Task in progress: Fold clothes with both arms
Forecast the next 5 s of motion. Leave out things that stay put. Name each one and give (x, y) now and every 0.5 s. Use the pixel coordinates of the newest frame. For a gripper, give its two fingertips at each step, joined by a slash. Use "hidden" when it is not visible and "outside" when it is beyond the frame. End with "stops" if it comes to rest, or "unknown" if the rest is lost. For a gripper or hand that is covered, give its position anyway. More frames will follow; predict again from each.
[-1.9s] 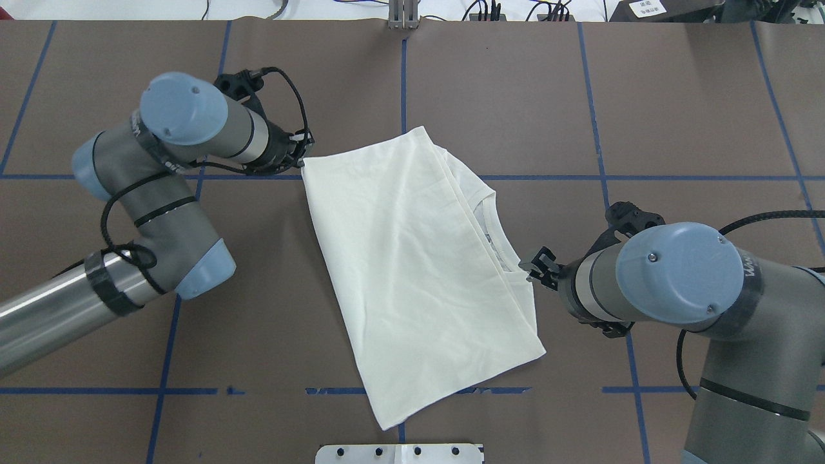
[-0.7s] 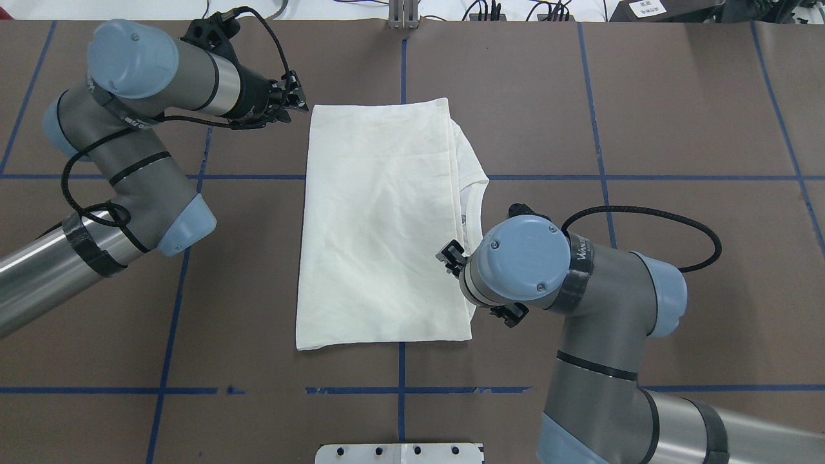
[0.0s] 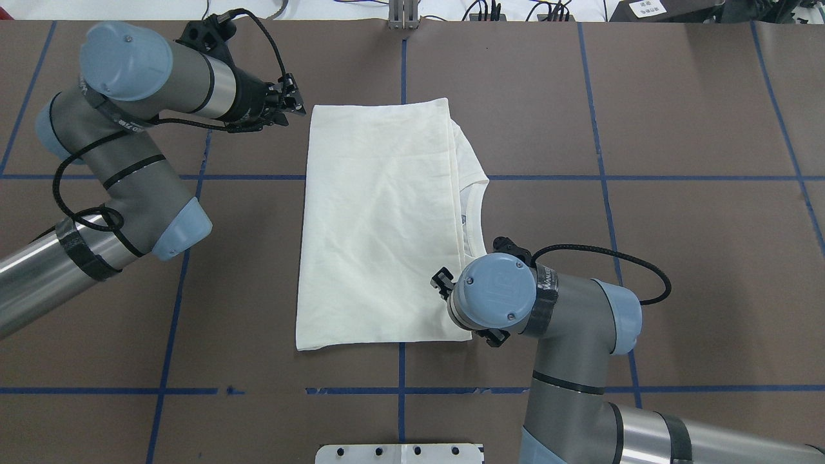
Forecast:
robot's left gripper: (287, 119)/(303, 110) (287, 120)/(303, 110) (286, 120)/(303, 110) (286, 120)/(302, 110) (281, 157)/(298, 146) (293, 261)/(317, 246) (294, 301)/(319, 286) (294, 324)/(318, 309) (305, 340)/(317, 333) (310, 342)/(311, 342) (319, 346)/(320, 345)
robot's right gripper: (447, 295)/(479, 328) (453, 302)/(478, 328) (459, 310)/(472, 323) (463, 316)/(464, 317) (463, 315)/(465, 316) (465, 313)/(466, 314) (467, 309)/(468, 310) (468, 308)/(469, 310) (468, 308)/(469, 310) (469, 308)/(471, 309) (486, 314)/(487, 315)

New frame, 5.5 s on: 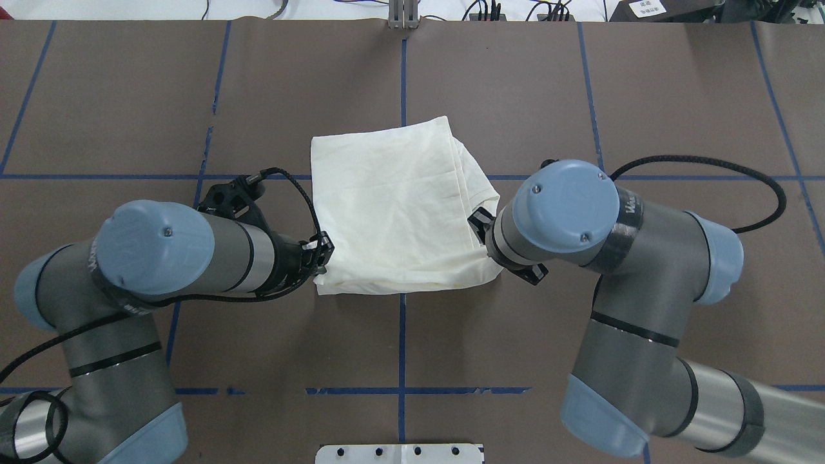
white T-shirt: (400, 211) (404, 193) (406, 182) (405, 176) stops
robot's left gripper: (321, 264)/(322, 264) (317, 196)/(317, 196) (320, 157)/(320, 157) (292, 119)/(307, 114) (285, 105)/(312, 96) (297, 138)/(320, 130) (316, 174)/(316, 174) (320, 194)/(321, 194) (329, 197)/(329, 197) (343, 196)/(343, 196) (338, 218)/(338, 218)
robot's right gripper: (494, 251)/(495, 253) (468, 177)/(470, 178) (458, 139)/(459, 140) (459, 108)/(468, 113) (446, 77)/(479, 97) (427, 112)/(451, 128) (435, 131)/(435, 131) (439, 132)/(439, 132) (438, 134)/(438, 134) (436, 140)/(436, 140) (435, 142)/(435, 142)

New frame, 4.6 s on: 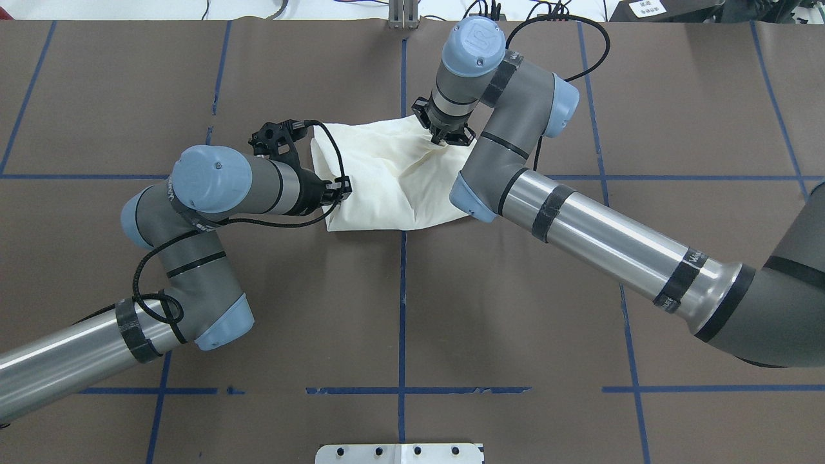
robot's left gripper: (344, 198)/(344, 198) (338, 221)/(338, 221) (345, 248)/(345, 248) (333, 254)/(334, 254) (343, 231)/(343, 231) (338, 211)/(338, 211) (346, 210)/(346, 210) (357, 236)/(357, 236) (359, 254)/(360, 254) (354, 219)/(354, 219) (359, 210)/(359, 210)

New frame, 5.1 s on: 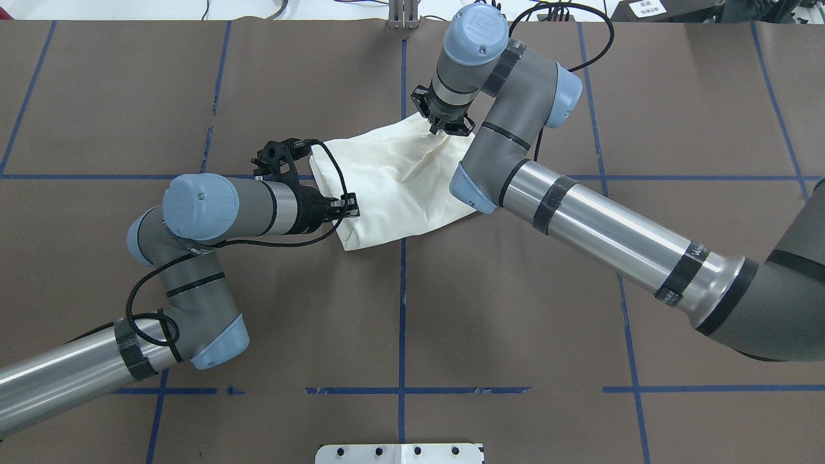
robot's left gripper: (357, 210)/(357, 210) (348, 212)/(348, 212) (351, 219)/(351, 219) (354, 244)/(354, 244) (296, 221)/(298, 221) (124, 145)/(143, 151) outside outside outside outside outside
robot's right gripper: (435, 131)/(435, 131) (435, 131)/(435, 131) (435, 128)/(435, 128) (437, 123)/(437, 123) (494, 97)/(503, 104) (638, 74)/(675, 98) (794, 125)/outside outside outside outside outside

